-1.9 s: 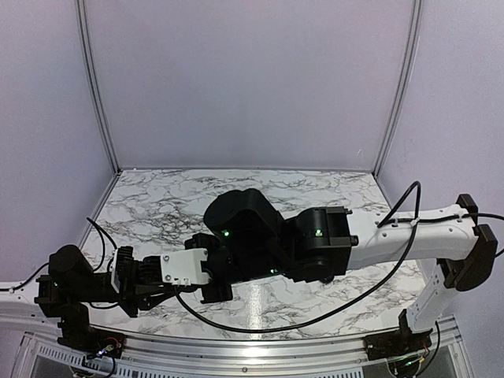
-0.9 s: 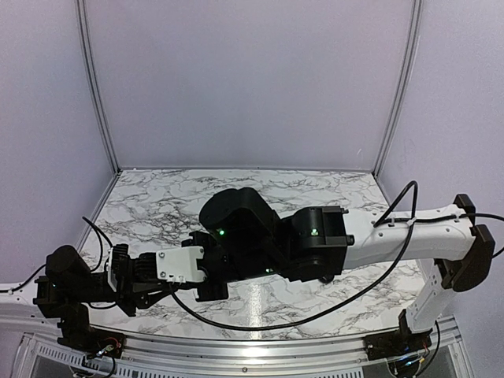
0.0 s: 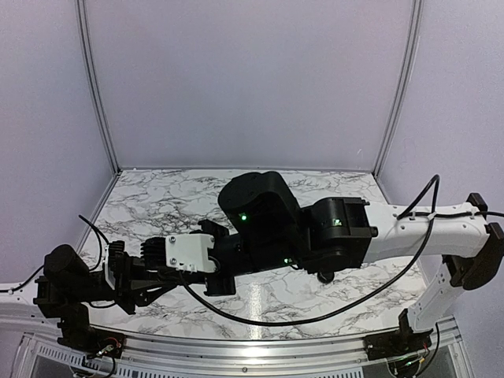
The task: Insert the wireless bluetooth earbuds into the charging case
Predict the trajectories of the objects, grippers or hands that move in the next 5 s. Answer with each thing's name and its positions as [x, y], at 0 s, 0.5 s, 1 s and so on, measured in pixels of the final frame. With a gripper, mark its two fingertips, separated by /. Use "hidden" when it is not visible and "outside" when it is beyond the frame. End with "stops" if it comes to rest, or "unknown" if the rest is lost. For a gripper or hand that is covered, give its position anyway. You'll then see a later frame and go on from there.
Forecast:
robot's right gripper: [167, 275]/[167, 264] [169, 278]/[169, 274] [170, 276]/[170, 273] [169, 268]/[169, 264] [169, 268]/[169, 264] [168, 269]/[168, 264] [173, 272]/[173, 265] [175, 276]/[175, 269] [173, 271]/[173, 267] [169, 271]/[169, 269] [167, 274]/[168, 265]

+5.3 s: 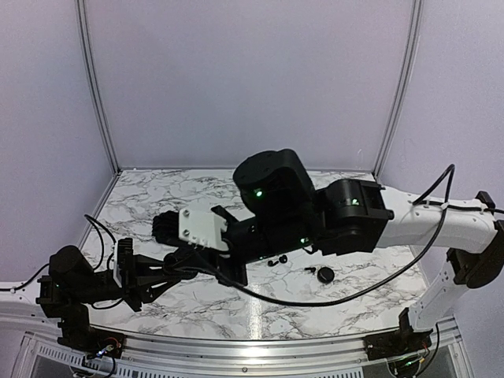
black clip earbud: [283, 259] [283, 259] [283, 259] [283, 259] [282, 259] [280, 257] [275, 252] stops
robot's right gripper: [176, 265]/[176, 255] [279, 219]/[282, 215] [294, 254]/[297, 252] [291, 259]/[294, 257] [283, 260]/[293, 251] [278, 260]/[289, 250] [272, 253]/[282, 244] [274, 242]/[282, 236] [277, 243]/[283, 239] [278, 249]/[284, 245] [278, 251]/[282, 248]

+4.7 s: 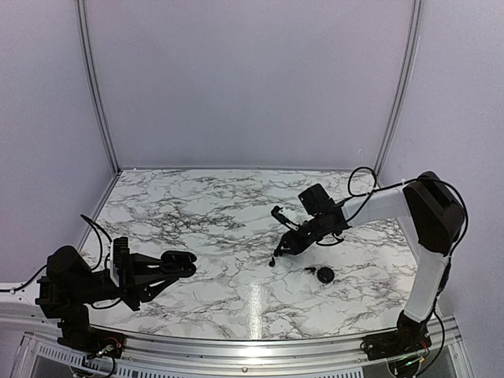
black oval charging case: [179, 264] [179, 264] [179, 264] [179, 264] [178, 262] [177, 263] [176, 260] [175, 256] [173, 252] [172, 250] [171, 249]
black clip earbud: [278, 253] [278, 254] [277, 256] [276, 258] [273, 245] [249, 224] [225, 225] [203, 229] [188, 242] [184, 244] [183, 243]
robot's left gripper: [175, 265]/[177, 276] [176, 266]/[177, 276] [176, 266]/[177, 276] [175, 265]/[177, 275] [175, 263]/[177, 273] [175, 266]/[177, 275] [173, 260]/[176, 269] [173, 258]/[176, 267] [171, 254]/[174, 262] stops
robot's right gripper: [278, 251]/[284, 247] [277, 252]/[280, 249] [277, 252]/[278, 251] [278, 254]/[279, 254] [276, 240]/[276, 240] [253, 223]/[253, 223] [227, 213]/[227, 213] [206, 221]/[206, 221] [190, 237]/[190, 237] [189, 239]/[189, 239] [186, 242]/[187, 242]

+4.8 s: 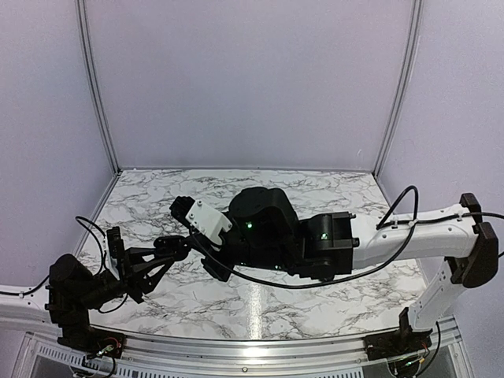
black oval charging case: [171, 249] [171, 249] [171, 249] [171, 250] [171, 250] [174, 257] [177, 262] [177, 262] [178, 263] [184, 243] [194, 230]
robot's left gripper: [169, 251]/[172, 259] [169, 251]/[172, 259] [168, 251]/[171, 259] [168, 251]/[171, 259] [169, 252]/[171, 260] [171, 256]/[173, 265] [175, 264]/[176, 273] [176, 262]/[177, 272] [176, 261]/[177, 270] [173, 230]/[178, 232] [190, 232]/[195, 231]
robot's right gripper: [187, 242]/[187, 241] [184, 241]/[184, 241] [181, 246]/[181, 246] [181, 248]/[181, 247] [179, 252]/[183, 245] [183, 250]/[192, 229] [192, 265]/[195, 234] [187, 282]/[186, 256] [185, 281]/[186, 255] [243, 222]/[256, 202] [287, 216]/[309, 205]

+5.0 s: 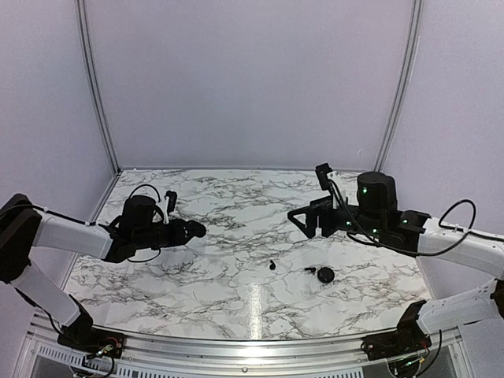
black round charging case: [325, 275] [325, 275] [325, 275] [325, 275] [324, 274] [325, 274] [319, 267] [280, 251] [245, 249] [233, 252] hidden
robot's left gripper: [191, 231]/[196, 230] [196, 233]/[201, 231] [188, 234]/[201, 228] [181, 223]/[199, 216] [179, 217]/[198, 212] [177, 218]/[197, 213] [170, 215]/[190, 210] [171, 217]/[187, 213] [201, 247]/[211, 246] [215, 249]/[222, 250] [222, 251]/[226, 252]
robot's right gripper: [289, 215]/[311, 204] [308, 218]/[330, 217] [318, 247]/[344, 250] [324, 276]/[345, 276] [317, 276]/[337, 272] [318, 275]/[334, 271] [318, 275]/[333, 271] [272, 243]/[285, 232] [235, 259]/[243, 241] [227, 262]/[234, 242] [221, 264]/[227, 244]

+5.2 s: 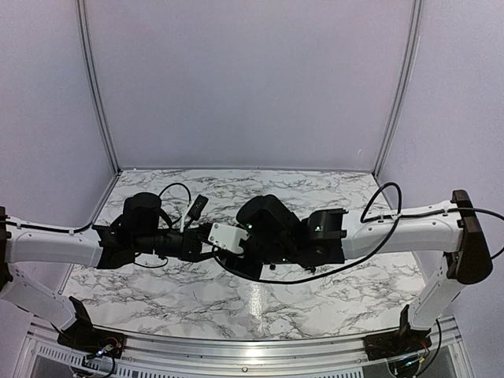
black round charging case: hidden [228, 250] [224, 247] [221, 245] [218, 244] [218, 245] [217, 246] [216, 233] [211, 200] [203, 205] [197, 206]
robot's left gripper: [224, 251]/[226, 251] [223, 248]/[225, 248] [213, 236]/[214, 239] [212, 234]/[212, 238] [214, 238]/[214, 242] [215, 240]/[215, 245] [209, 227]/[212, 235] [184, 215]/[189, 224] [189, 224]/[191, 242] [194, 214]/[196, 230] [197, 212]/[197, 221]
robot's right gripper: [222, 263]/[228, 243] [220, 266]/[235, 228] [240, 249]/[247, 224] [227, 251]/[227, 235] [223, 250]/[223, 240] [224, 251]/[223, 246] [224, 254]/[224, 248] [226, 241]/[225, 235] [217, 208]/[217, 202] [206, 218]/[206, 212] [203, 215]/[203, 209]

